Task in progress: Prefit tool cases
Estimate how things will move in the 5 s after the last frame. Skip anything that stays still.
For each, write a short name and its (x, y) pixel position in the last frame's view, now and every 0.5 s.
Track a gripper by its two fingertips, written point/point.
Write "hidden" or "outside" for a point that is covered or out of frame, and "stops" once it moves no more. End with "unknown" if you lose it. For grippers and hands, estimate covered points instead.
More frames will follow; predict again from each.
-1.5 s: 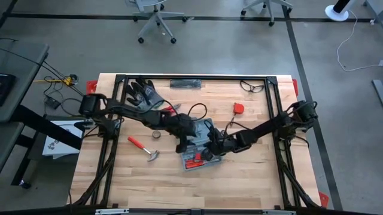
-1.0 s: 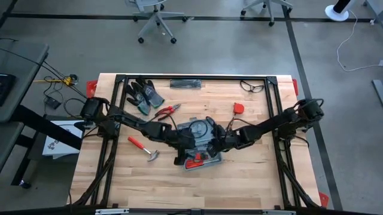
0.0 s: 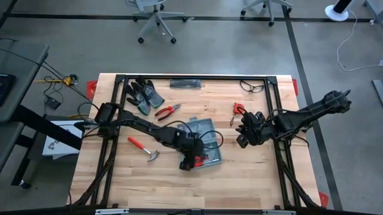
hex key set in red holder: (198, 156) (199, 158) (200, 159) (203, 144) (206, 119) (207, 100) (206, 98) hidden (196, 104) stops
robot's left gripper: (199, 151)/(197, 160) (199, 153)/(198, 162) (198, 157)/(197, 161) (196, 154)/(196, 154) (202, 126)/(202, 126) (204, 102)/(204, 102) (204, 103)/(204, 103) (197, 109)/(197, 109) (192, 106)/(192, 108) (185, 95)/(187, 98) (189, 130)/(189, 132)
robot's right gripper: (237, 129)/(239, 127) (237, 129)/(239, 126) (237, 129)/(239, 126) (237, 129)/(239, 126) (237, 127)/(239, 125) (235, 118)/(238, 117) (222, 121)/(225, 120) (222, 122)/(225, 121) (223, 122)/(226, 121) (223, 123)/(226, 121) (219, 130)/(221, 128)

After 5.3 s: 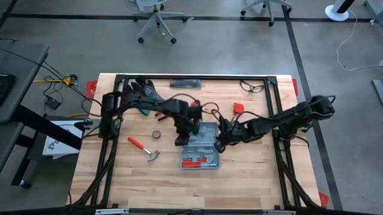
gray plastic tool case: (200, 145) (200, 145) (200, 145) (200, 145) (200, 145) (199, 143) (199, 142) (201, 144) (207, 153) (217, 140) (219, 142)
red-handled screwdriver: (199, 165) (199, 165) (199, 165) (199, 165) (198, 164) (196, 162) (196, 161) (198, 163) (204, 173) (224, 158) (226, 158)
robot's left gripper: (188, 143)/(187, 145) (197, 149)/(197, 151) (197, 155)/(197, 157) (196, 160)/(196, 162) (197, 153)/(197, 156) (193, 145)/(193, 148) (193, 143)/(193, 146) (193, 144)/(193, 147) (199, 158)/(199, 160) (214, 144)/(214, 146) (209, 145)/(210, 146)
robot's right gripper: (217, 138)/(219, 136) (215, 149)/(216, 146) (218, 157)/(219, 154) (219, 159)/(220, 156) (219, 157)/(220, 154) (219, 155)/(220, 152) (218, 154)/(219, 151) (217, 152)/(219, 149) (217, 153)/(219, 150) (221, 160)/(222, 159) (231, 140)/(233, 139)

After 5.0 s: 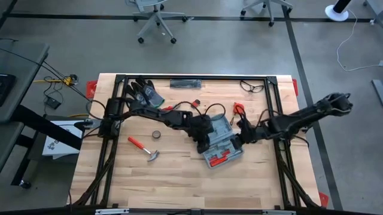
gray plastic tool case: (219, 142) (219, 142) (219, 142) (216, 143) (214, 145) (211, 148) (208, 151) stops
red-handled screwdriver: (226, 158) (226, 158) (226, 158) (220, 159) (215, 159) (211, 159) stops
robot's left gripper: (209, 145)/(210, 146) (205, 144)/(206, 146) (205, 144)/(206, 146) (204, 147)/(204, 149) (204, 146)/(205, 148) (207, 148)/(207, 148) (206, 150)/(206, 150) (192, 127)/(192, 128) (205, 126)/(205, 126) (200, 121)/(200, 121) (195, 122)/(195, 123)
robot's right gripper: (231, 140)/(233, 139) (225, 141)/(227, 139) (224, 141)/(227, 139) (218, 146)/(221, 144) (210, 147)/(212, 146) (208, 146)/(209, 145) (208, 146)/(209, 144) (204, 128)/(206, 128) (203, 113)/(204, 114) (204, 120)/(206, 120) (205, 121)/(206, 121)

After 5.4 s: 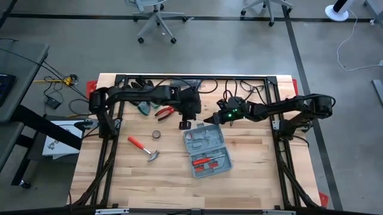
gray plastic tool case: (208, 151) (208, 151) (208, 151) (208, 151) (208, 151) (208, 151) (205, 148) stops
red-handled screwdriver: (208, 159) (208, 159) (208, 159) (208, 159) (208, 159) (208, 159) (205, 156) (201, 151) stops
robot's left gripper: (195, 116)/(195, 117) (189, 115)/(189, 116) (180, 106)/(180, 107) (175, 116)/(178, 120) (196, 132)/(198, 135) (197, 143)/(197, 146) (198, 153)/(198, 157) (191, 142)/(191, 145) (191, 145)/(191, 149) (192, 148)/(191, 152) (193, 151)/(193, 153)
robot's right gripper: (204, 121)/(206, 121) (203, 118)/(205, 118) (215, 126)/(217, 125) (231, 135)/(233, 134) (235, 149)/(237, 146) (220, 152)/(222, 150) (215, 159)/(217, 156) (212, 156)/(214, 154) stops

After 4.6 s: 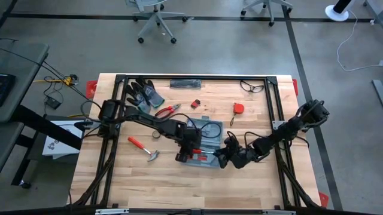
robot's left gripper: (192, 148)/(191, 152) (194, 151)/(194, 153) (195, 140)/(195, 140) (180, 127)/(180, 127) (194, 136)/(194, 136) (194, 141)/(194, 143) (194, 142)/(193, 149) (193, 147)/(191, 154) (193, 148)/(191, 155) (189, 149)/(189, 152) (193, 149)/(193, 151)
robot's right gripper: (213, 153)/(216, 151) (213, 153)/(216, 151) (210, 149)/(211, 147) (210, 148)/(212, 146) (212, 148)/(215, 146) stops

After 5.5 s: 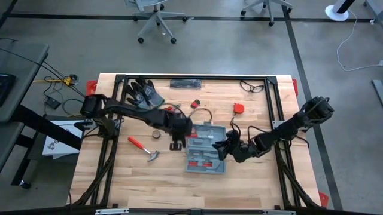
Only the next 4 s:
red-handled screwdriver: (197, 136) (190, 113) (181, 116) (179, 117) hidden hidden hidden (179, 114) hidden
robot's left gripper: (184, 133)/(184, 136) (176, 116)/(177, 118) (169, 121)/(170, 123) (171, 116)/(174, 120) (179, 127)/(179, 127) (180, 130)/(180, 130) (180, 115)/(180, 115) (183, 119)/(183, 119) (190, 132)/(190, 132)
robot's right gripper: (213, 145)/(215, 143) (213, 145)/(215, 143) (213, 145)/(215, 144) (213, 146)/(215, 144) (213, 145)/(215, 143) (213, 145)/(216, 143) (213, 145)/(216, 144) (212, 146)/(215, 144) (212, 157)/(214, 154)

